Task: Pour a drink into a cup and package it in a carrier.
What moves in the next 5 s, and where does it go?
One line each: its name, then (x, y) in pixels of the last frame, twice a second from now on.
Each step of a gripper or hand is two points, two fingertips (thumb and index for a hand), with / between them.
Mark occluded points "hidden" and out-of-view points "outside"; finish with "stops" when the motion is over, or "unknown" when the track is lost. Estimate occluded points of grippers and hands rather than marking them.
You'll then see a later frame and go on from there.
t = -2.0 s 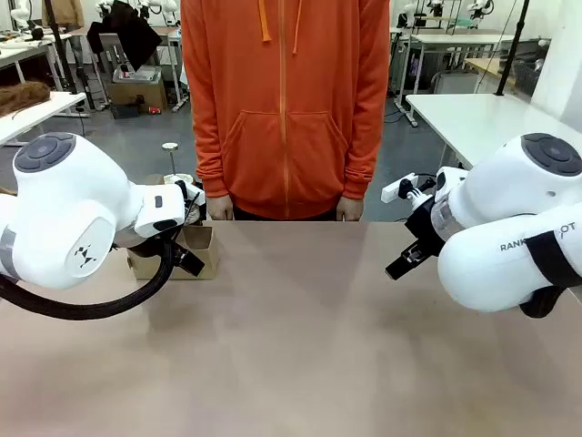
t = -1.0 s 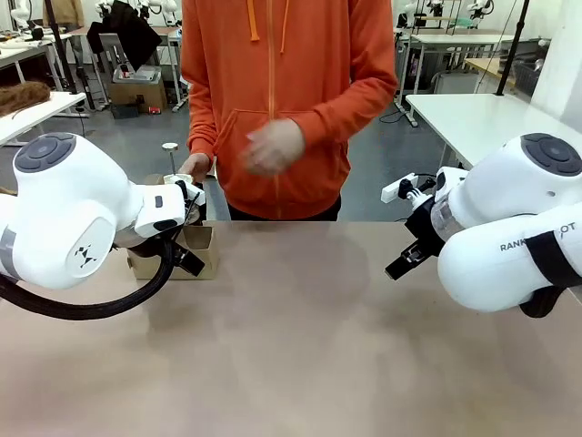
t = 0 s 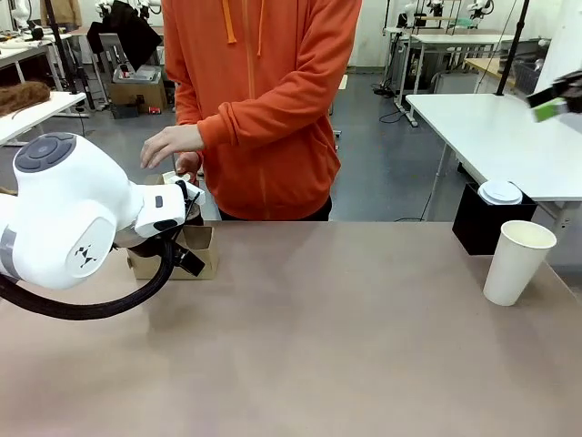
glass French press: (183, 200) (183, 200) (183, 200) (183, 200) (183, 200) (183, 200) (183, 200) (183, 200) (188, 193) (201, 175) (231, 121)
hand on the right: (154, 164)/(142, 165) (156, 167)/(143, 168) (158, 170)/(145, 170) (160, 173)/(146, 173) (161, 175)/(147, 174) (163, 175)/(148, 174) (165, 176)/(150, 174) (167, 179)/(152, 176) (175, 168)/(159, 166) (193, 141)/(175, 138) (229, 79)/(212, 72)
robot's right gripper: (526, 105)/(530, 115) (577, 128)/outside (572, 137)/outside (574, 164)/outside outside (565, 230)/(574, 255) (535, 252)/(545, 276) (520, 255)/(528, 278) (504, 251)/(512, 273) (494, 254)/(501, 273) (495, 255)/(501, 273)

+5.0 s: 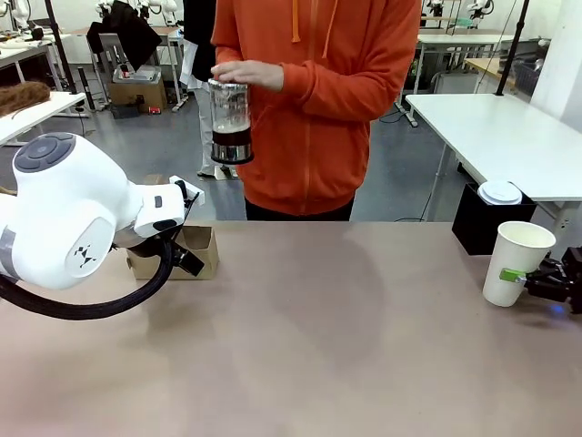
white paper cup: (516, 263) (515, 244) (428, 212) (383, 210) (378, 212) stops
glass French press: (231, 121) (220, 117) (216, 127) (238, 129) (292, 131) (333, 145) (347, 155) stops
hand on the left: outside outside outside (224, 98)/(221, 112) (280, 99)/(276, 119) (326, 110)/(321, 124) (357, 122)/(347, 134) (364, 125)/(357, 137) (370, 124)/(362, 137) (374, 126)/(365, 138) (374, 128)/(365, 139)
hand on the right: (229, 79)/(212, 72) (221, 74)/(203, 65) (213, 82)/(195, 76) (244, 86)/(225, 77) (302, 85)/(291, 79) (334, 93)/(351, 105) (361, 119)/(383, 134) (366, 127)/(390, 142) (369, 127)/(393, 148) (370, 129)/(395, 151) (370, 130)/(394, 153)
robot's right gripper: (495, 255)/(501, 273) (492, 237)/(498, 254) (419, 207)/(416, 222) (372, 205)/(364, 217) stops

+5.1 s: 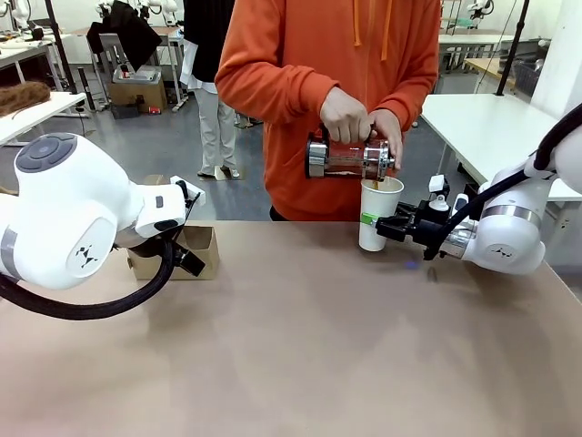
white plastic lid: hidden hidden hidden hidden hidden hidden hidden (509, 161) (410, 159) (381, 185) (382, 188)
glass French press: (349, 157) (335, 167) (305, 182) (202, 200) (182, 202) stops
hand on the left: (374, 128)/(365, 139) (342, 133)/(334, 148) (291, 147)/(285, 164) outside outside (216, 215)/(209, 221) (257, 218)/(251, 225) (313, 204)/(304, 209) (353, 197)/(354, 237) (362, 200)/(363, 249) (362, 202)/(362, 249)
hand on the right: (370, 130)/(394, 154) (344, 131)/(366, 146) (298, 135)/(309, 141) (201, 168)/(185, 165) (206, 173)/(190, 175) (330, 173)/(330, 188) (438, 181)/(450, 189) (486, 156)/(527, 157) (400, 150)/(410, 166) (365, 178)/(366, 191) (358, 179)/(372, 193)

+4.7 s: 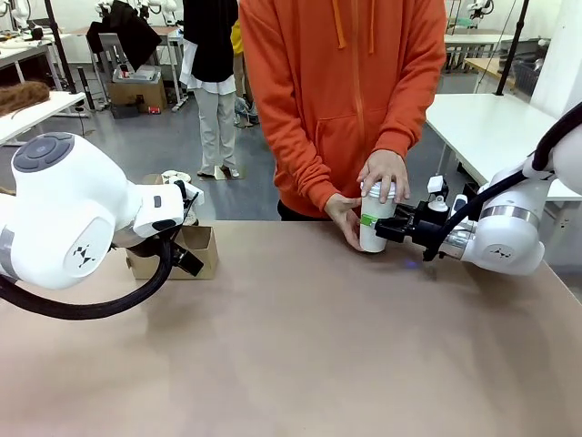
white paper cup: (377, 215) (377, 216) (376, 216) (376, 216) (376, 214) (383, 170) (384, 137) (378, 128) stops
white plastic lid: (382, 188) (382, 188) (382, 188) (383, 188) (383, 186) (389, 137) (389, 97) (382, 85) (380, 80) stops
glass French press: (180, 202) (180, 202) (180, 202) (180, 202) (181, 201) (235, 193) hidden hidden hidden hidden (485, 71)
hand on the left: (363, 201)/(363, 249) (361, 202)/(362, 250) (329, 205)/(326, 238) (234, 192)/(232, 203) (179, 172)/(188, 182) (232, 158)/(231, 166) outside outside outside outside outside
hand on the right: (358, 180)/(363, 195) (357, 178)/(378, 192) (364, 178)/(386, 190) (367, 187)/(373, 198) (358, 199)/(361, 210) outside outside outside outside outside outside
robot's left gripper: (199, 273)/(168, 253) (199, 273)/(168, 253) (199, 273)/(168, 253) (199, 273)/(168, 253) (199, 273)/(168, 253) (199, 273)/(168, 253) (199, 273)/(168, 253) (199, 273)/(168, 253) (199, 273)/(168, 253) (199, 272)/(169, 252) (187, 226)/(151, 210)
robot's right gripper: (369, 208)/(360, 218) (369, 210)/(361, 220) (368, 208)/(360, 219) (368, 208)/(360, 219) (368, 209)/(360, 219) (369, 164)/(360, 176) (378, 115)/(366, 128) (362, 119)/(350, 130) stops

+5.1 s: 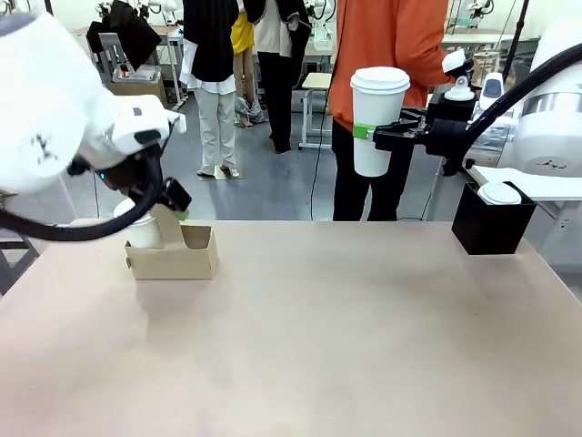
glass French press: (485, 71) (498, 77) (505, 78) (510, 83) (513, 92) (514, 98) (517, 101) (521, 104) hidden hidden hidden
brown cardboard cup carrier: (172, 244) (172, 244) (172, 244) (172, 244) (171, 243) (171, 243) (175, 236) (201, 235) (276, 303) (288, 318) (289, 320)
white paper cup with lid: (144, 232) (144, 232) (144, 232) (144, 232) (143, 232) (143, 231) (145, 224) (167, 221) (241, 287) (257, 302) (259, 305)
hand on the left: outside (491, 65)/(489, 75) (495, 63)/(494, 73) (498, 69)/(496, 78) outside outside outside outside outside (346, 123)/(340, 130) outside
robot's left gripper: (185, 215)/(146, 200) (183, 179)/(140, 172) (185, 192)/(152, 189) (170, 192)/(163, 192) (164, 192)/(159, 192) (162, 193)/(161, 193) (156, 182)/(155, 182) (196, 172)/(195, 172) (270, 233)/(269, 233) (291, 258)/(290, 258) (297, 265)/(296, 265)

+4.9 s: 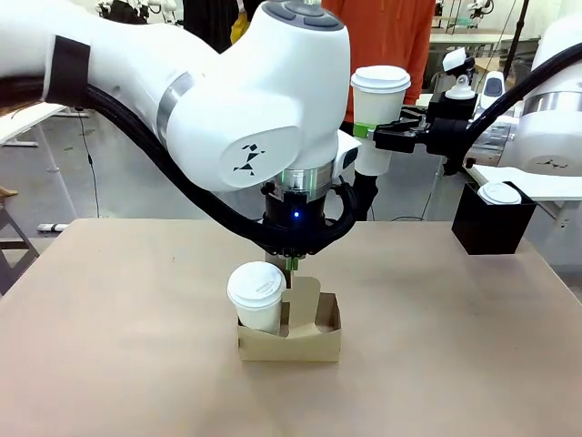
white paper cup: (376, 123) (376, 123) (371, 135) (364, 175) (358, 204) (354, 216) (347, 226) (340, 247) (338, 263) (335, 275) (331, 285)
white plastic lid: (381, 78) (381, 78) (374, 91) (368, 134) (363, 166) (360, 179) (354, 188) (348, 207) (344, 222) (339, 237) (334, 251)
hand on the left: outside outside outside outside (270, 145)/(266, 151) (262, 159)/(257, 164) (249, 169)/(245, 175) (253, 178)/(249, 184) (270, 185)/(266, 192) (262, 198)/(258, 205) (248, 212)/(242, 219)
hand on the right: outside outside outside outside (348, 148)/(351, 154) (342, 159)/(343, 165) (339, 165)/(341, 171) (350, 174)/(348, 181) (364, 193)/(361, 200) (364, 202)/(362, 209) (360, 207)/(359, 214)
robot's left gripper: (296, 265)/(295, 265) (304, 263)/(292, 263) (322, 249)/(275, 247) (270, 210)/(221, 202) (192, 217)/(158, 202) (196, 218)/(162, 203) (165, 233)/(142, 219) (146, 248)/(137, 227) (137, 257)/(133, 234) stops
robot's right gripper: (365, 116)/(354, 128) (365, 116)/(354, 128) (358, 128)/(350, 140) (346, 174)/(351, 185) (332, 208)/(342, 228) (332, 211)/(342, 232) (322, 216)/(336, 237) (313, 239)/(331, 260) (311, 254)/(330, 276) (309, 265)/(327, 287) (307, 279)/(326, 302)

